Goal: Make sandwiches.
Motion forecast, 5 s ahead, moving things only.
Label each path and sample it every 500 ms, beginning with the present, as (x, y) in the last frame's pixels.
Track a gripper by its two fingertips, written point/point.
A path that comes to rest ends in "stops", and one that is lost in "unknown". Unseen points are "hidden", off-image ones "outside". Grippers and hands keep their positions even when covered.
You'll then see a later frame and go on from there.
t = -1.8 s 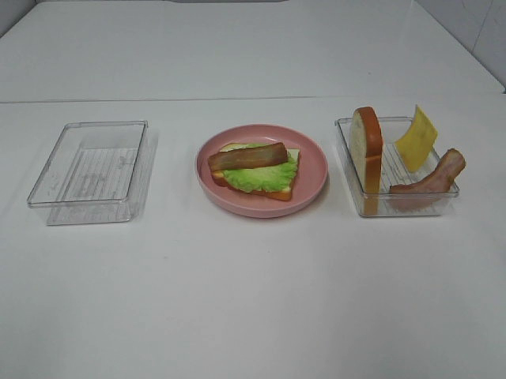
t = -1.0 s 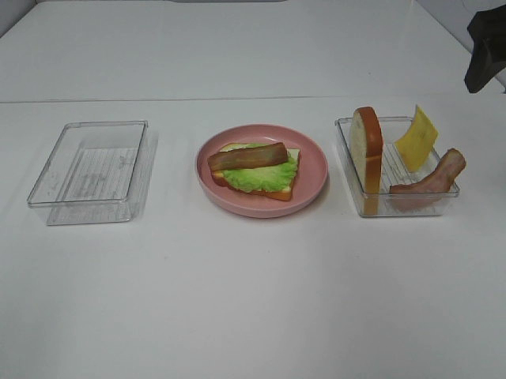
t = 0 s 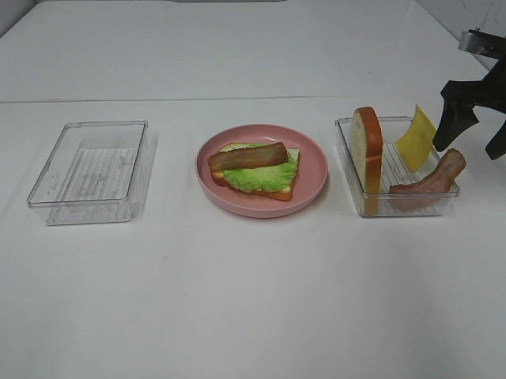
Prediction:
bacon strip: (432, 182) (432, 182) (432, 183) (432, 180) (444, 133) (367, 106) (283, 103) (267, 93) (245, 110) (227, 128) (227, 146)
black robot gripper: (438, 151)/(491, 159) (432, 167)/(480, 174) (448, 170)/(461, 172) (451, 169)/(460, 168) (456, 121)/(463, 118) (384, 91)/(392, 87) (301, 89)/(310, 84) (272, 87)/(280, 83) (247, 106)/(255, 102) (228, 125)/(236, 121) (236, 142)/(243, 138)

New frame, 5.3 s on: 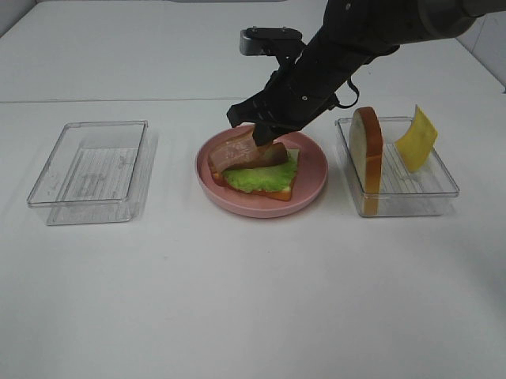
bacon strip: (240, 150) (245, 157) (249, 162) (256, 165) stops
black robot gripper: (259, 145)/(266, 141) (270, 152)/(277, 147) (272, 152)/(286, 143) (260, 139)/(315, 112) (270, 56)/(333, 27) (387, 31)/(455, 7) (401, 68)/(465, 53) (411, 103)/(471, 95) (404, 130)/(455, 124) (418, 134)/(440, 130) (426, 133)/(435, 129)

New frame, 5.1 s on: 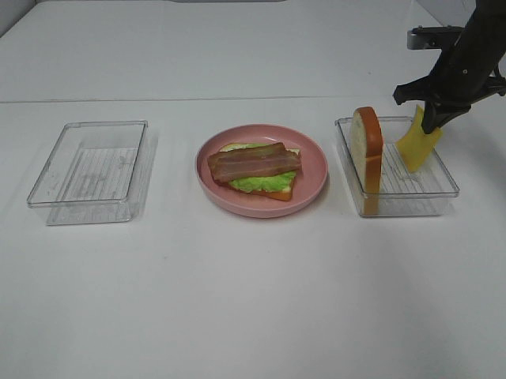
yellow cheese slice: (418, 139) (432, 74) (362, 61) (255, 80) (236, 110) (217, 141) (230, 143) (244, 145) (255, 137) (245, 135) (232, 151)
black robot gripper: (427, 133)/(434, 129) (440, 67)/(447, 62) (369, 53)/(376, 47) (261, 73)/(267, 66) (242, 102)/(248, 96) (222, 131)/(229, 125) (237, 133)/(243, 127) (252, 135)/(256, 129) (258, 129)/(263, 124) (247, 129)/(253, 123) (241, 143)/(247, 136)

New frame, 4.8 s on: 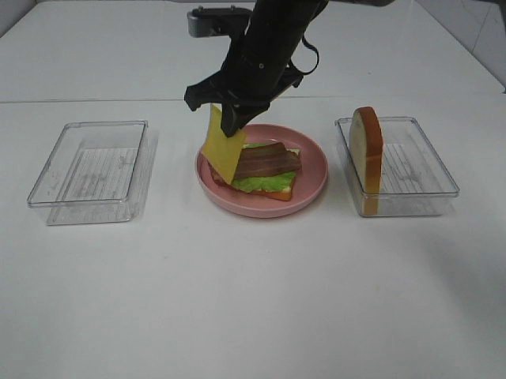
yellow cheese slice: (223, 144) (247, 160) (251, 162) stops
white bread slice: (366, 159) (366, 159) (366, 159) (366, 159) (366, 159) (366, 159) (366, 159) (366, 159) (373, 155) (374, 119) (320, 84)
black robot gripper: (229, 137)/(235, 130) (259, 152)/(264, 144) (239, 163)/(285, 137) (277, 119)/(331, 85) (315, 76)/(377, 33) (338, 93)/(405, 61) (336, 135)/(398, 107) (337, 155)/(388, 131) (355, 152)/(384, 136) (363, 112)/(383, 99) (312, 71)/(336, 61)

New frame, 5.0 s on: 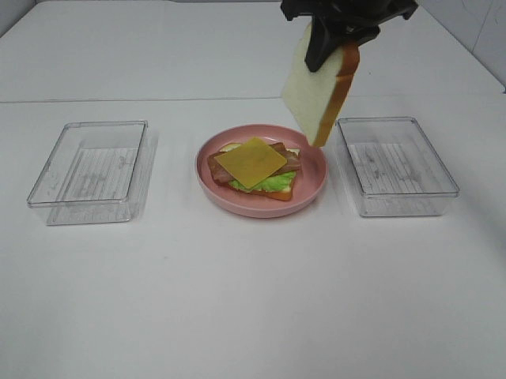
white bread slice: (320, 84) (263, 97) (238, 126) (240, 144) (253, 148) (256, 153) stops
black robot gripper: (312, 71)/(336, 61) (259, 82)/(282, 75) (235, 111)/(257, 107) (240, 129)/(261, 125) (237, 133)/(293, 129) (303, 76)/(369, 58) (377, 53)/(451, 24) (428, 69)/(504, 38) outside outside outside

